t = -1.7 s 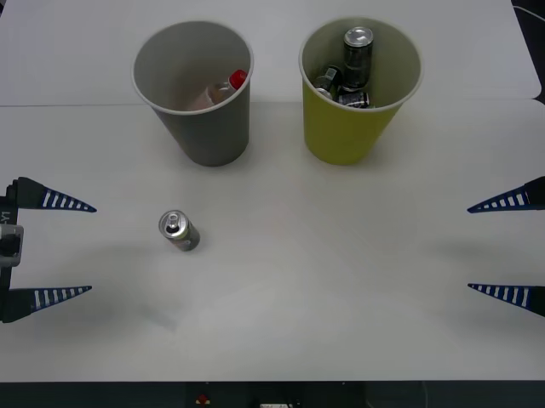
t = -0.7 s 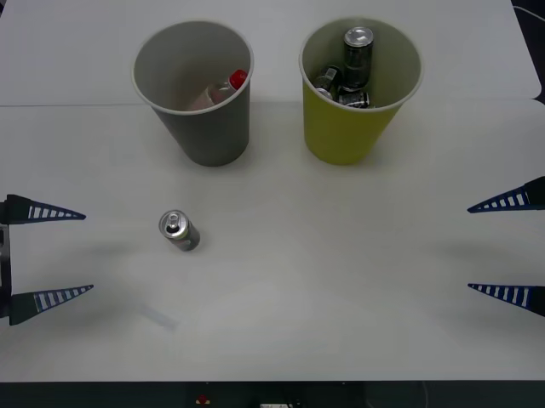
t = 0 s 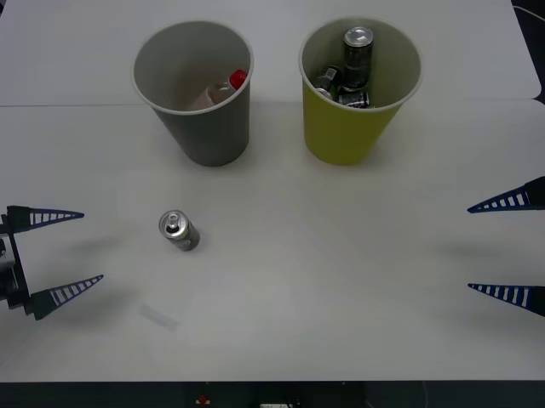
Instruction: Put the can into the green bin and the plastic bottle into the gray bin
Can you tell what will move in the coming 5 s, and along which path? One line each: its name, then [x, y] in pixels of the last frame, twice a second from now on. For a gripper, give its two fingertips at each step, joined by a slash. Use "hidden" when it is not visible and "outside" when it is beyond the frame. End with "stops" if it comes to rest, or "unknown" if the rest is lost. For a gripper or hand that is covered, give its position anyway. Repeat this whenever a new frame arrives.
black Pepsi can: [180, 231] [180, 231] [180, 231] [181, 231] [184, 232] [187, 233] [179, 232] [175, 226] [194, 208] [223, 179] [259, 140]
robot's left gripper: [99, 276]/[81, 221] [127, 269]/[102, 221] [162, 264]/[135, 221] [193, 257]/[165, 217] [211, 247]/[186, 212] [202, 233]/[198, 228] [194, 234]/[192, 231] [188, 228]/[186, 224] [209, 213]/[207, 210] [236, 188]/[234, 185] [265, 148]/[262, 145]

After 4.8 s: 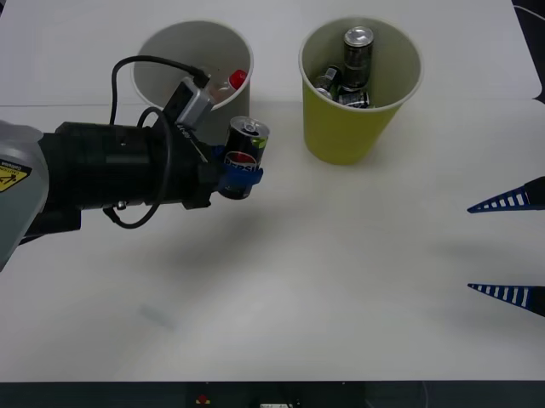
black Pepsi can: [243, 158] [283, 112] [323, 66] [361, 31] [365, 32] [353, 88] stops
robot's left gripper: [256, 164]/[253, 161] [273, 120]/[270, 117] [314, 70]/[311, 66] [356, 39]/[352, 35] [361, 40]/[356, 36] [371, 61]/[337, 18] [322, 90]/[294, 33] [260, 136]/[241, 73] [205, 186]/[197, 120] [158, 226]/[155, 160] [125, 260]/[125, 193]

